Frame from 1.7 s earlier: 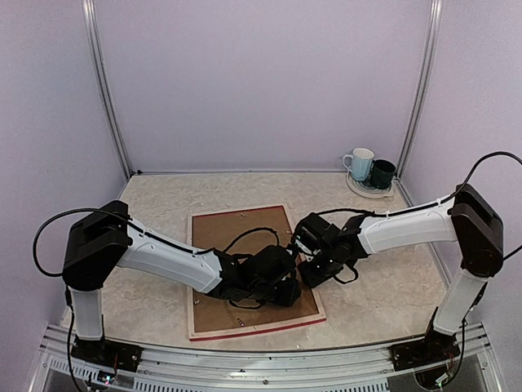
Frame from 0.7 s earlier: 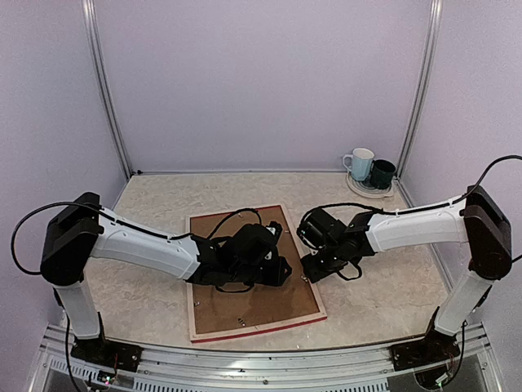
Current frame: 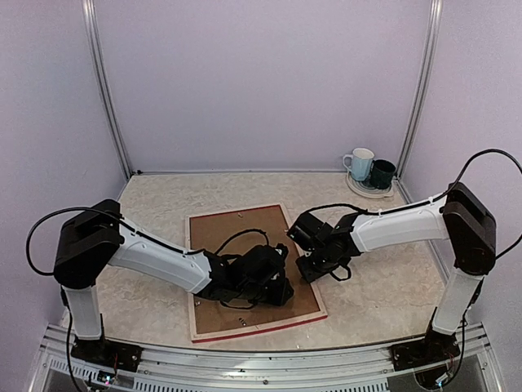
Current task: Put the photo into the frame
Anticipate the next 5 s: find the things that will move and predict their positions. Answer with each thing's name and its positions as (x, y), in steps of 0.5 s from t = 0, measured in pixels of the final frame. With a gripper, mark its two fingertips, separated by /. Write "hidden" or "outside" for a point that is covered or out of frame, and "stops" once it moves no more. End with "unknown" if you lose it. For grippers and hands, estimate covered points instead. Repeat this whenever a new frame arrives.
robot's left gripper: (284, 292)/(292, 294) (292, 290)/(295, 290) (292, 290)/(295, 290) (292, 290)/(295, 290) (291, 290)/(295, 290) (290, 289)/(294, 289) (290, 288)/(293, 289) (289, 289)/(292, 289) (289, 289)/(292, 289) (289, 289)/(292, 289) (258, 273)/(272, 274)
robot's right gripper: (304, 273)/(318, 265) (305, 275)/(319, 268) (306, 274)/(320, 266) (303, 278)/(316, 272) (305, 278)/(313, 274) (305, 275)/(311, 273) (302, 265)/(317, 258) (304, 276)/(317, 267) (304, 276)/(311, 271) stops

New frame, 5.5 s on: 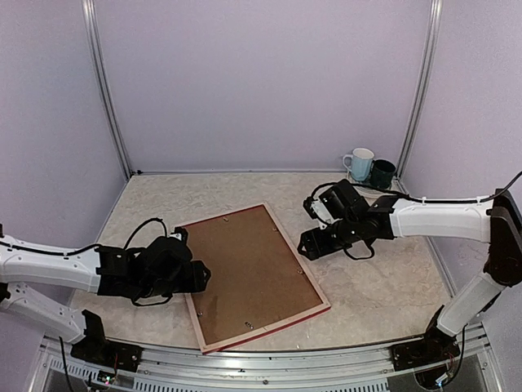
red-edged wooden picture frame: (244, 273) (244, 273) (244, 273) (244, 273) (249, 271) (261, 268) (258, 258) (252, 259) (249, 262) stops
robot's left gripper: (190, 275)/(210, 273) (164, 280)/(192, 271) (161, 269)/(185, 253) (163, 273)/(184, 256) (184, 263)/(204, 247) (198, 253)/(218, 239) (206, 237)/(227, 223) (214, 224)/(236, 211) (218, 222)/(240, 210) (194, 205)/(218, 191) (173, 252)/(198, 239)
robot's right gripper: (300, 250)/(320, 243) (295, 251)/(317, 244) (287, 241)/(308, 238) (285, 241)/(306, 240) (292, 255)/(311, 253) (298, 261)/(317, 260) (295, 266)/(316, 264) (286, 283)/(308, 279) (274, 306)/(296, 299) (294, 267)/(320, 260) (310, 222)/(336, 220)

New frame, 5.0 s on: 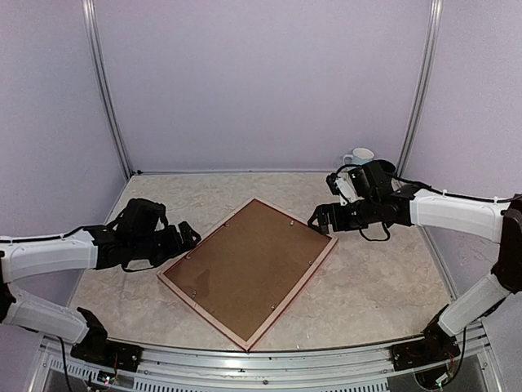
robot's left gripper: (174, 251)/(200, 237) (170, 283)/(195, 267) (170, 297)/(195, 281) (171, 288)/(196, 271) (173, 271)/(199, 257) (180, 251)/(208, 240) (186, 238)/(213, 229) (175, 243)/(201, 236) (178, 246)/(200, 242) (179, 251)/(200, 247) (181, 249)/(198, 246)
robot's right gripper: (309, 223)/(336, 221) (304, 210)/(327, 211) (301, 219)/(323, 221) (304, 231)/(324, 233) (313, 248)/(334, 250) (317, 270)/(340, 269) (317, 273)/(341, 271) (322, 262)/(343, 260) (326, 265)/(338, 263) (330, 265)/(336, 264) (329, 264)/(333, 263)

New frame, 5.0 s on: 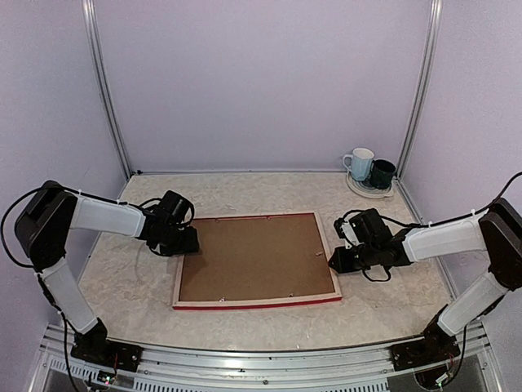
robot's left gripper: (182, 249)/(198, 246) (181, 247)/(192, 246) (181, 246)/(192, 244) (181, 245)/(190, 242) (180, 243)/(191, 241) (181, 242)/(192, 238) (181, 241)/(189, 238) (181, 240)/(188, 238) (180, 240)/(191, 236) (177, 239)/(191, 234) (173, 239)/(187, 232)

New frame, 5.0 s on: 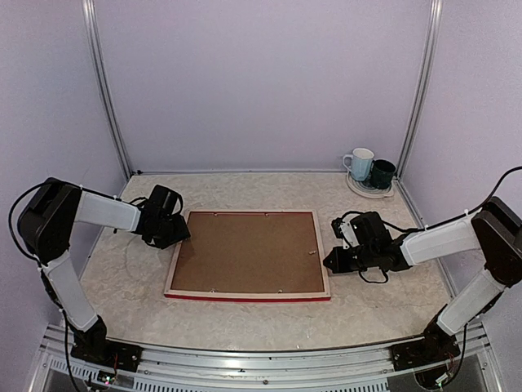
robot's left gripper: (173, 239)/(187, 232) (175, 240)/(187, 234) (178, 239)/(185, 236) (178, 238)/(184, 236) (178, 238)/(184, 236) (178, 239)/(183, 238) (177, 237)/(187, 235) (191, 224)/(210, 222) (235, 241)/(254, 240) (261, 258)/(277, 258) (265, 262)/(281, 262)
robot's right gripper: (324, 263)/(325, 263) (324, 263)/(325, 263) (323, 263)/(324, 263) (323, 263)/(324, 263) (323, 263)/(324, 263) (324, 263)/(324, 263) (323, 263)/(324, 263) (320, 265)/(328, 265) (314, 251)/(328, 249) (308, 246)/(322, 244) (310, 251)/(322, 249)

